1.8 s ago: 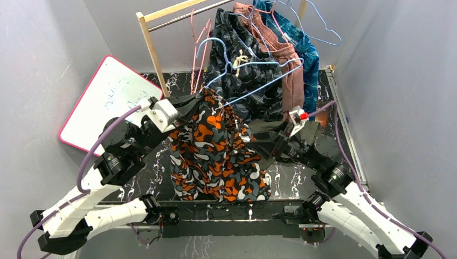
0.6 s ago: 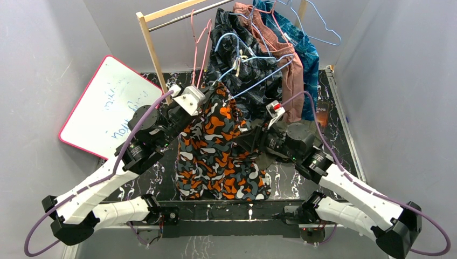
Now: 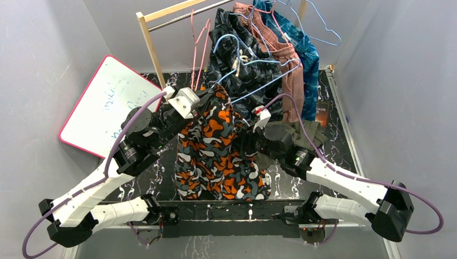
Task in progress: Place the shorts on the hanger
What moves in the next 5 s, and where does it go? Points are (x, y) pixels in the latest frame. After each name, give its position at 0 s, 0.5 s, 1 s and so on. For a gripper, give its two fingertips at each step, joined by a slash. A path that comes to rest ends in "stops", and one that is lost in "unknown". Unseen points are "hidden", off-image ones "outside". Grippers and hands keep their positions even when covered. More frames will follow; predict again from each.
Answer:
orange camouflage shorts: (217, 152) (212, 156) (209, 160) (210, 163) (209, 162) (211, 162) (203, 166) (201, 161) (205, 153) (208, 149) (210, 151)
light blue wire hanger: (248, 70) (235, 88) (226, 112) (223, 128) (217, 127) (216, 125) (218, 117) (228, 99) (239, 78) (241, 69) (236, 75)
robot's left gripper: (215, 89)/(215, 89) (195, 97)/(195, 97) (180, 131)/(180, 131) (178, 138)/(178, 138) (169, 133)/(169, 133) (168, 126)/(168, 126) (171, 119)/(171, 119) (186, 102)/(186, 102) (202, 88)/(202, 88) (204, 85)/(204, 85) (198, 86)/(198, 86)
robot's right gripper: (229, 142)/(237, 138) (255, 125)/(255, 125) (268, 123)/(268, 123) (273, 125)/(273, 125) (271, 126)/(272, 126) (272, 124)/(272, 124) (267, 130)/(277, 127) (248, 147)/(255, 140) (234, 157)/(243, 145) (220, 167)/(235, 148) (231, 146)/(236, 142)

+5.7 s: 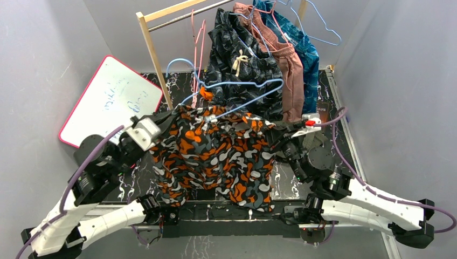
orange camouflage shorts: (213, 156) (213, 168) (215, 165) (216, 161) (217, 159) (217, 159) (216, 160) (217, 164) (217, 166) (217, 165) (217, 161)
light blue wire hanger: (224, 92) (230, 124) (237, 111) (240, 102) (243, 98) (242, 98) (240, 99) (230, 119) (225, 128) (226, 125) (222, 118)
robot's left gripper: (181, 109)/(181, 109) (191, 135)/(191, 135) (201, 120)/(201, 120) (210, 112)/(210, 112) (212, 110)/(212, 110) (211, 110)/(211, 110) (207, 110)/(207, 110) (193, 116)/(193, 116) (181, 138)/(181, 138) (184, 134)/(184, 134) (176, 122)/(176, 122)
robot's right gripper: (265, 123)/(268, 123) (275, 138)/(280, 138) (270, 145)/(283, 145) (261, 149)/(273, 144) (249, 148)/(265, 146) (251, 139)/(264, 140) (257, 135)/(259, 135) (271, 130)/(271, 130) (282, 128)/(282, 128) stops

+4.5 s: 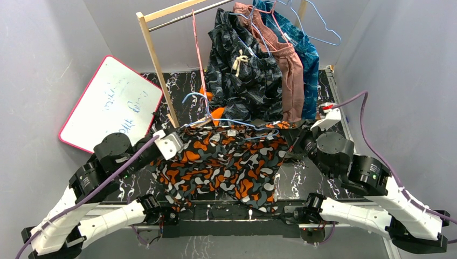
orange camouflage shorts: (217, 165) (217, 161) (218, 159) (220, 156) (221, 154) (223, 154) (226, 158) (227, 162) (225, 155) (219, 152) (216, 152)
light blue wire hanger: (226, 125) (222, 117) (224, 116) (224, 112) (223, 109) (222, 110) (226, 120) (231, 129) (224, 114) (219, 108) (218, 106)
robot's left gripper: (181, 127)/(181, 127) (177, 119)/(177, 119) (174, 118)/(174, 118) (178, 109)/(178, 109) (169, 102)/(169, 102) (174, 104)/(174, 104) (190, 120)/(190, 120) (194, 122)/(194, 122) (176, 109)/(176, 109) (170, 103)/(170, 103) (170, 99)/(170, 99)
robot's right gripper: (283, 129)/(283, 129) (278, 129)/(278, 129) (281, 128)/(281, 128) (281, 125)/(281, 125) (279, 127)/(279, 127) (281, 128)/(281, 128) (280, 121)/(280, 121) (267, 117)/(267, 117) (277, 119)/(277, 119) (277, 123)/(277, 123) (274, 126)/(274, 126)

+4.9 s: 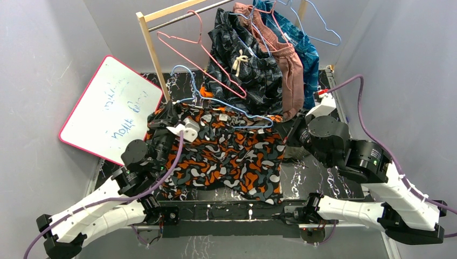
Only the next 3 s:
orange camouflage shorts: (216, 152) (216, 152) (217, 156) (220, 161) (218, 168) (216, 171) (215, 172)
light blue wire hanger: (218, 105) (219, 108) (224, 115) (228, 124) (228, 128) (228, 130) (233, 141)
robot's left gripper: (171, 101)/(171, 101) (169, 98)/(169, 98) (183, 111)/(183, 111) (189, 123)/(189, 123) (183, 120)/(183, 120) (186, 125)/(186, 125) (195, 132)/(195, 132)
robot's right gripper: (277, 124)/(277, 124) (273, 126)/(273, 126) (274, 124)/(274, 124) (285, 136)/(285, 136) (277, 140)/(291, 133) (259, 131)/(272, 118) (219, 140)/(227, 125)

